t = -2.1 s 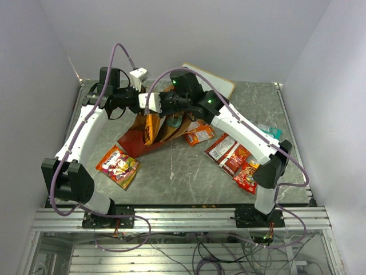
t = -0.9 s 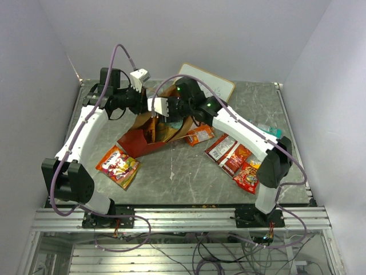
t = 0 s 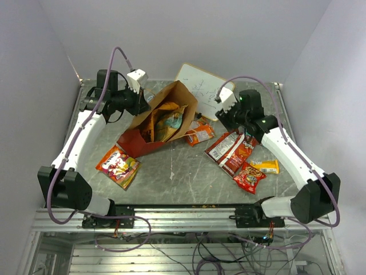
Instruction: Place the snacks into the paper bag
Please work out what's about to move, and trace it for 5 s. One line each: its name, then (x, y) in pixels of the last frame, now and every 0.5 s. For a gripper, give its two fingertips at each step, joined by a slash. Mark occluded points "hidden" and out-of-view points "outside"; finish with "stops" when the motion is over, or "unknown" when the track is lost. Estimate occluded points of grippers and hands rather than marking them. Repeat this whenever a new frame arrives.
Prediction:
red Doritos bag: (231, 152) (231, 152) (231, 152) (230, 151) (230, 147) (241, 119) (226, 102) (199, 96) (169, 106) (161, 113) (165, 110)
robot's right gripper: (222, 121)/(230, 113) (242, 135)/(253, 129) (250, 141)/(261, 138) (249, 143)/(255, 141) (250, 136)/(250, 136) (255, 109)/(256, 109) (242, 82)/(242, 81) (209, 65)/(210, 64) (173, 81)/(173, 81) (170, 93)/(170, 93) (170, 82)/(171, 82)

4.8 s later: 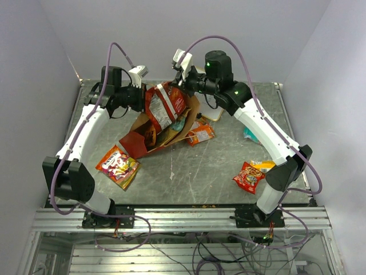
large golden-orange chip bag: (156, 127) (157, 126) (160, 125) (160, 124) (160, 124) (162, 122) (162, 121) (162, 121) hidden hidden hidden
red Doritos bag: (165, 108) (165, 115) (161, 126) (161, 128) (160, 128) (159, 127) (160, 127) (161, 129) stops
robot's right gripper: (171, 84)/(171, 83) (169, 98)/(169, 98) (168, 139)/(168, 138) (168, 142)/(168, 141) (160, 144)/(160, 142) (158, 142)/(157, 133) (157, 135)/(158, 124) (157, 133)/(158, 128) (154, 138)/(156, 134) (151, 134)/(155, 125) (155, 121)/(159, 109)

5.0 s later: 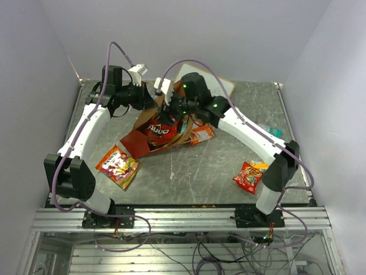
teal snack pouch: (262, 134) (262, 134) (262, 134) (262, 134) (261, 133) (260, 132) (259, 131) (262, 123) (252, 113) (230, 101) (203, 96)
robot's right gripper: (156, 120)/(161, 107) (201, 104)/(209, 93) (238, 120)/(248, 113) (264, 138)/(277, 132) (267, 146)/(280, 142) (266, 144)/(273, 143) (269, 141)/(269, 141) (270, 131)/(271, 131) (268, 116)/(269, 116) (248, 101)/(248, 101) (217, 89)/(217, 89)

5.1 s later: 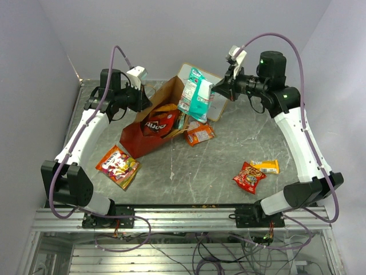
teal snack pouch: (196, 95) (183, 100) (173, 112) (166, 116) (169, 118) (173, 121) (171, 122) (169, 123) (168, 120) stops
robot's right gripper: (212, 88)/(212, 88) (194, 92)/(194, 91) (178, 107)/(178, 106) (171, 107)/(172, 106) (178, 106)/(180, 106) (172, 106)/(183, 100) (175, 116)/(178, 111) (172, 127)/(175, 123) (188, 109)/(194, 99) (228, 119)/(237, 107) (232, 162)/(238, 151)

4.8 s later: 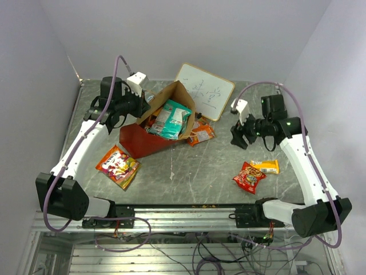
small red snack packet: (249, 178) (249, 178) (249, 178) (245, 173) (238, 158) (226, 124) (196, 100) (170, 109) (153, 123) (154, 128) (156, 129)
robot's right gripper: (231, 142)/(238, 131) (230, 182)/(234, 170) (232, 184)/(234, 173) (233, 179)/(233, 178) (222, 158)/(222, 157) (221, 114)/(222, 113) (191, 82)/(192, 82) (156, 96)/(157, 96) (142, 113)/(142, 112) (140, 122)/(140, 121) (141, 127)/(143, 122)

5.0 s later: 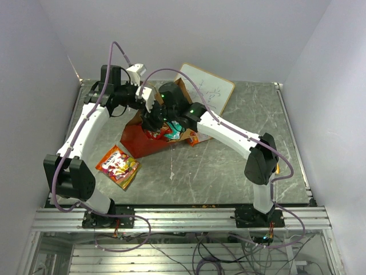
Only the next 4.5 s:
small orange snack packet: (199, 132) (199, 132) (199, 132) (199, 132) (199, 132) (199, 132) (199, 132) (202, 131) (226, 125) (227, 113)
robot's right gripper: (141, 127)/(143, 121) (145, 121)/(151, 105) (189, 96)/(198, 81) (214, 119)/(224, 112) (211, 132)/(219, 128) (210, 133)/(216, 132) (210, 136)/(213, 135) (215, 131)/(216, 131) (225, 115)/(226, 115) (231, 93)/(231, 93)

